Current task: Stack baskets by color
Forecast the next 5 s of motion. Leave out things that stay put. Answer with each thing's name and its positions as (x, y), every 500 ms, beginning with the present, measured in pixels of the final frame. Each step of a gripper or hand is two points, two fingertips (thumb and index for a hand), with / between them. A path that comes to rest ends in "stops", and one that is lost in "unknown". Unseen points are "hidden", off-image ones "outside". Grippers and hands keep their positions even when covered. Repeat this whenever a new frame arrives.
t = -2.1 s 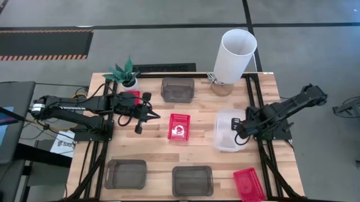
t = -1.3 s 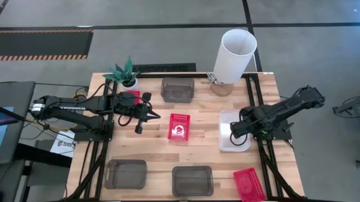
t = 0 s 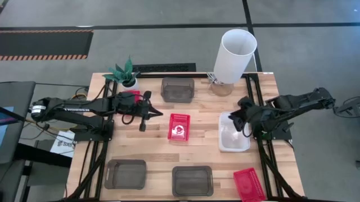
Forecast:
red plastic basket: (130, 103) (130, 103) (130, 103) (130, 103) (130, 103) (130, 104) (145, 108) (160, 111) (174, 115) (178, 119) (176, 123)
robot's left gripper: (163, 114)/(163, 114) (153, 102)/(153, 102) (143, 100)/(146, 104) (134, 98)/(140, 101) (135, 102)/(141, 104) (137, 109)/(140, 111) (147, 116)/(147, 116) (161, 122)/(161, 122) (178, 126)/(178, 126) (186, 129)/(186, 129) (182, 129)/(182, 129)
robot's right gripper: (228, 117)/(230, 114) (213, 113)/(214, 110) (208, 117)/(208, 113) (208, 118)/(208, 115) (209, 117)/(209, 113) (210, 115)/(210, 111) (210, 115)/(210, 111) (210, 115)/(210, 111) (214, 117)/(213, 114) (217, 118)/(216, 115) (218, 123)/(217, 119)

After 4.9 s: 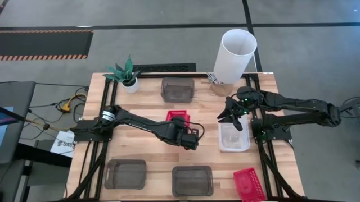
robot's left gripper: (184, 130)/(184, 130) (183, 129)/(183, 129) (181, 128)/(184, 129) (183, 126)/(189, 128) (183, 129)/(188, 130) (188, 129)/(188, 129) (187, 128)/(187, 128) (189, 130)/(190, 130) (187, 126)/(195, 128) (182, 111)/(189, 119) (170, 114)/(174, 124)
robot's right gripper: (218, 122)/(217, 118) (218, 123)/(217, 119) (218, 123)/(217, 120) (218, 123)/(217, 120) (218, 123)/(217, 120) (218, 124)/(217, 120) (218, 124)/(217, 120) (219, 125)/(217, 121) (218, 126)/(217, 122) (217, 129)/(217, 125) (226, 158)/(226, 154)

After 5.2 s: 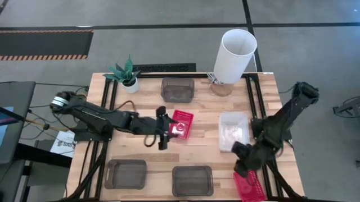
red plastic basket: (249, 185) (249, 185) (249, 185) (249, 185) (249, 185) (247, 185) (224, 161) (199, 131) (182, 119) (182, 122) (184, 125)
robot's left gripper: (179, 123)/(180, 134) (180, 131)/(178, 142) (180, 122)/(178, 133) (175, 120)/(173, 131) (175, 120)/(173, 131) (175, 120)/(173, 131) (174, 115)/(172, 126) (165, 104)/(165, 113) (162, 93)/(165, 103) (160, 94)/(162, 104) (160, 95)/(162, 105)
robot's right gripper: (235, 169)/(236, 166) (249, 178)/(252, 176) (257, 172)/(263, 169) (255, 173)/(264, 167) (252, 179)/(260, 172) (250, 172)/(251, 172) (238, 162)/(238, 162) (207, 115)/(207, 115) (189, 110)/(189, 110) (192, 117)/(192, 117) (193, 117)/(194, 118)

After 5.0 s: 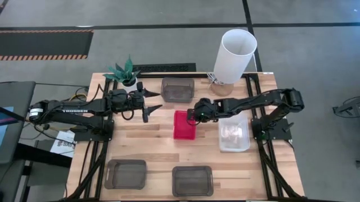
gray translucent basket: (125, 174) (125, 174) (125, 174) (125, 174) (125, 174) (125, 173) (125, 173) (143, 147) (172, 104) (177, 89) (174, 80)
robot's left gripper: (160, 95)/(162, 105) (160, 94)/(162, 104) (154, 117)/(153, 127) (141, 148)/(139, 158) (134, 154)/(132, 164) (134, 156)/(132, 166) (131, 159)/(130, 163) (140, 145)/(140, 145) (177, 92)/(177, 92) (176, 72)/(176, 72) (176, 69)/(176, 69)
robot's right gripper: (193, 117)/(194, 118) (191, 118)/(196, 118) (196, 124)/(200, 118) (205, 145)/(207, 136) (208, 147)/(210, 139) (205, 140)/(208, 132) (206, 140)/(209, 133) (208, 143)/(210, 135) (208, 138)/(210, 131) (208, 132)/(210, 126) (207, 127)/(210, 121)

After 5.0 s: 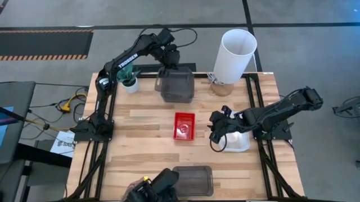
gray translucent basket: (174, 80) (174, 83) (173, 83) (170, 84) (170, 87) (168, 89) stops
gray translucent basket: (178, 90) (177, 90) (175, 90) (172, 90) (171, 90) stops
hand on the left: (141, 189)/(144, 178) (143, 187)/(147, 177) (142, 191)/(143, 182) (141, 193)/(139, 184) (147, 193)/(140, 184) (148, 192)/(141, 183) (145, 192)/(140, 184) (143, 195)/(140, 187) outside outside outside
robot's left gripper: (176, 69)/(176, 69) (176, 73)/(176, 73) (172, 72)/(172, 72) (169, 73)/(169, 73) (171, 75)/(170, 78) (170, 77)/(170, 77) (169, 80)/(169, 80) (171, 77)/(171, 78) (171, 80)/(172, 85) (168, 103)/(167, 107) (159, 140)/(157, 144)
robot's right gripper: (207, 127)/(210, 121) (207, 126)/(209, 120) (207, 127)/(209, 121) (208, 128)/(209, 122) (208, 129)/(210, 123) (209, 129)/(210, 123) (210, 130)/(211, 124) (211, 130)/(213, 124) (210, 138)/(210, 131) (202, 165)/(201, 156) (197, 170)/(198, 160)

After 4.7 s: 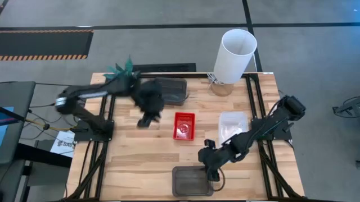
gray translucent basket: (169, 91) (169, 91) (169, 91) (169, 91) (169, 91) (169, 91) (169, 91) (177, 91) stops
gray translucent basket: (169, 92) (169, 92) (169, 92) (169, 92) (169, 92) (169, 92) (169, 92) (177, 92) stops
gray translucent basket: (192, 181) (192, 181) (191, 177) (184, 150) (169, 96) (166, 84) (170, 83) (178, 87) (179, 89) stops
robot's left gripper: (161, 119)/(159, 122) (157, 146)/(156, 149) (155, 141)/(155, 144) (156, 138)/(156, 141) (157, 138)/(157, 141) (157, 138)/(157, 141) (157, 138)/(157, 141) (157, 136)/(157, 139) stops
robot's right gripper: (200, 170)/(200, 160) (197, 170)/(198, 160) (199, 165)/(199, 165) (190, 138)/(190, 138) (178, 90)/(178, 89) (173, 74)/(173, 74) (178, 73)/(178, 73) (183, 75)/(183, 75) (183, 78)/(183, 76) stops

